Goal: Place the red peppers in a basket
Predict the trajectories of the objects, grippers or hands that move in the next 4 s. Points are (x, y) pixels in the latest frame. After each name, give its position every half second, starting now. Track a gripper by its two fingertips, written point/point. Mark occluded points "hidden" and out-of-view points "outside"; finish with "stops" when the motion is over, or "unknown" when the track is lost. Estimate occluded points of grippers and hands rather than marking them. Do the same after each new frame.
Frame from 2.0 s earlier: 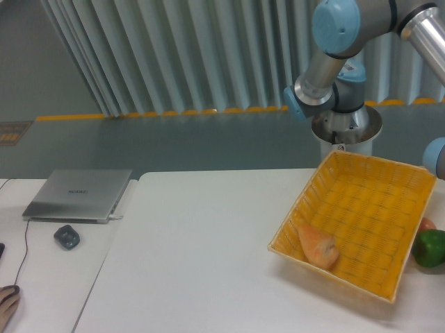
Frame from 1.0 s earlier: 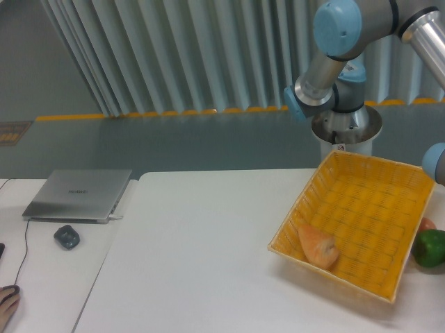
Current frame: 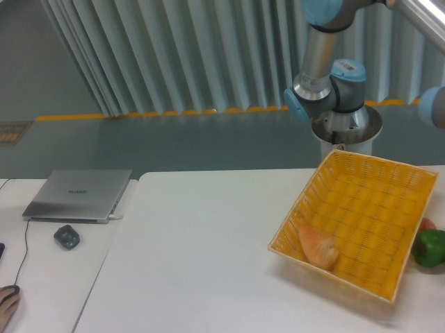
red bell pepper: hidden (427, 225) (391, 228) (356, 230) (354, 223) stops
gripper: outside (435, 231)/(432, 227) (383, 214)/(381, 210) (357, 224)/(352, 214) (364, 230)/(353, 207) (390, 228)/(374, 203) (418, 229)/(403, 200) outside/(441, 200) outside

